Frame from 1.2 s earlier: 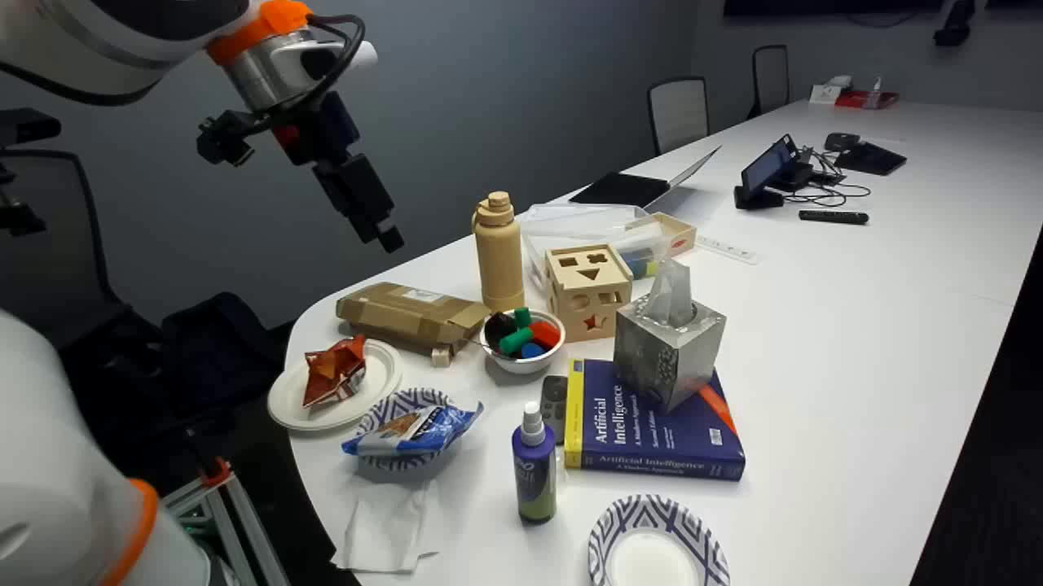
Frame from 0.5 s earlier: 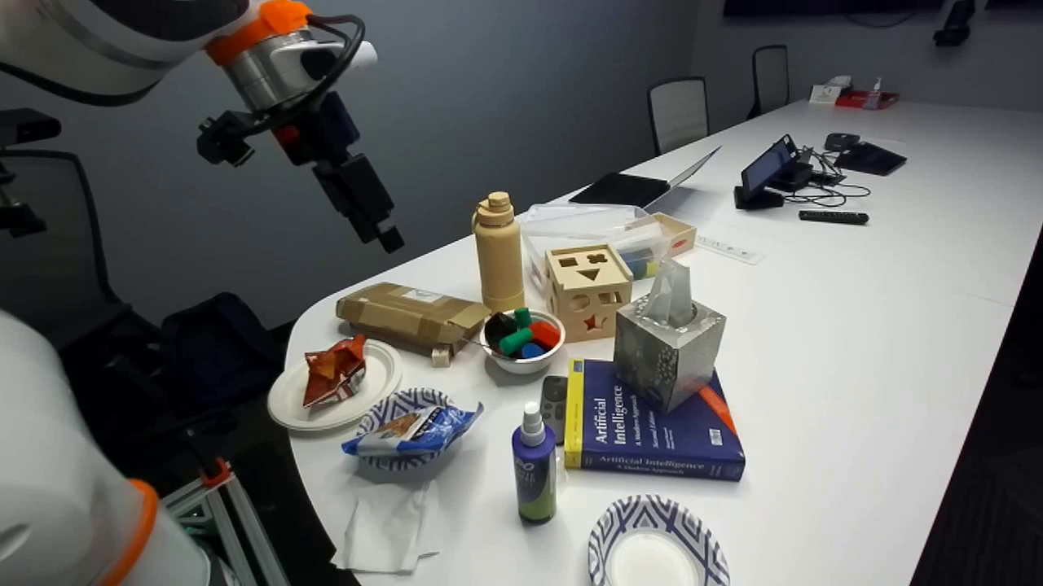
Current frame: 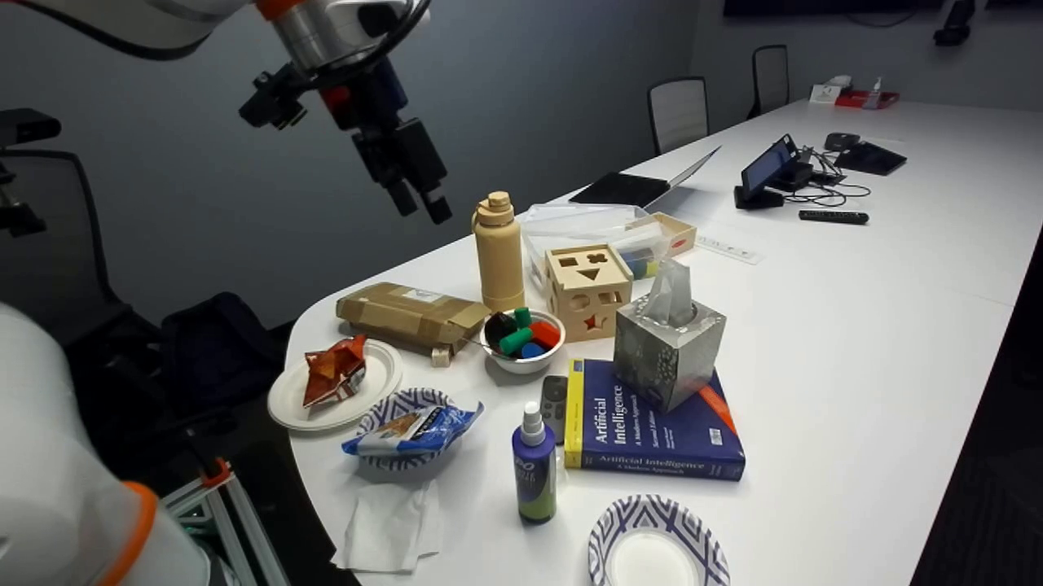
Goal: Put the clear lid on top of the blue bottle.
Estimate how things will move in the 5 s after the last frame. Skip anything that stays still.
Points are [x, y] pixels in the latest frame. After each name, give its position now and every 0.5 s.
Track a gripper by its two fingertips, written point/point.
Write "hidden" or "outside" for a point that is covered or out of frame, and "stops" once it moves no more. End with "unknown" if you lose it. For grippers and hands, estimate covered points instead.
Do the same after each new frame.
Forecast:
clear plastic lid: [559, 475] [559, 475] [559, 475] [559, 475] [559, 475] [559, 475] [559, 475] [559, 474] [557, 468] [556, 462] [551, 426]
gripper: [445, 221]/[413, 216] [546, 226]/[499, 213] [579, 325]/[534, 296] [603, 385]/[561, 347] [604, 431]/[565, 387] [587, 465]/[553, 416] [566, 479]/[536, 429] [557, 485]/[532, 438] [547, 474]/[539, 457] [548, 467]/[540, 452] [549, 428]/[542, 414]

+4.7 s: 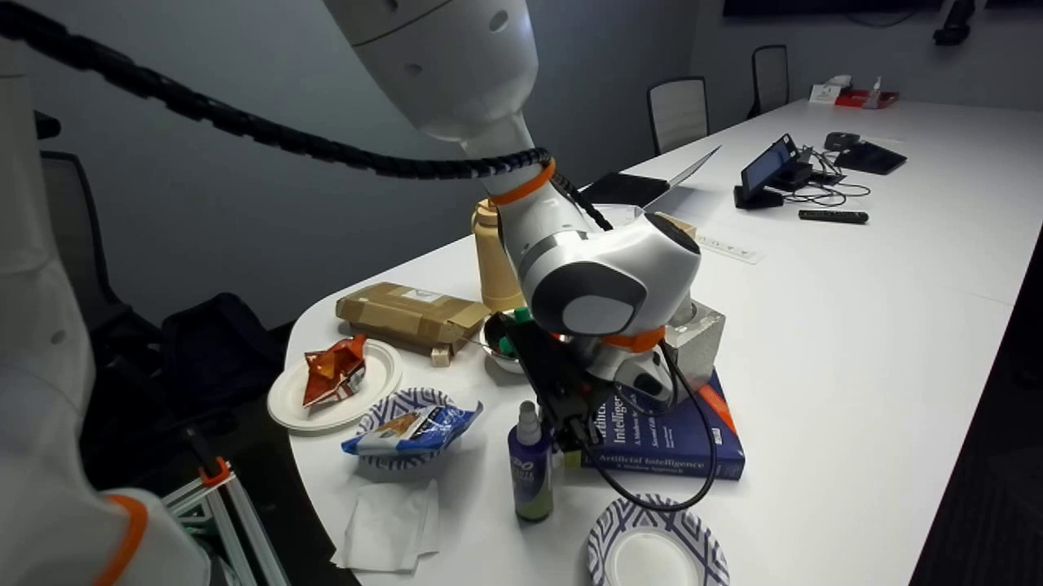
clear plastic lid: [556, 459] [545, 397] [503, 350] [474, 348] [495, 365] [517, 382] [533, 396] [532, 404] [531, 410] stops
gripper: [548, 454]/[540, 439] [549, 397]/[542, 384] [503, 352]/[499, 339] [469, 350]/[470, 335] [490, 367]/[493, 350] [507, 386]/[511, 368] [521, 398]/[524, 380] [516, 404]/[520, 386] [513, 406]/[517, 388] [514, 411]/[517, 394] [518, 414]/[521, 397]

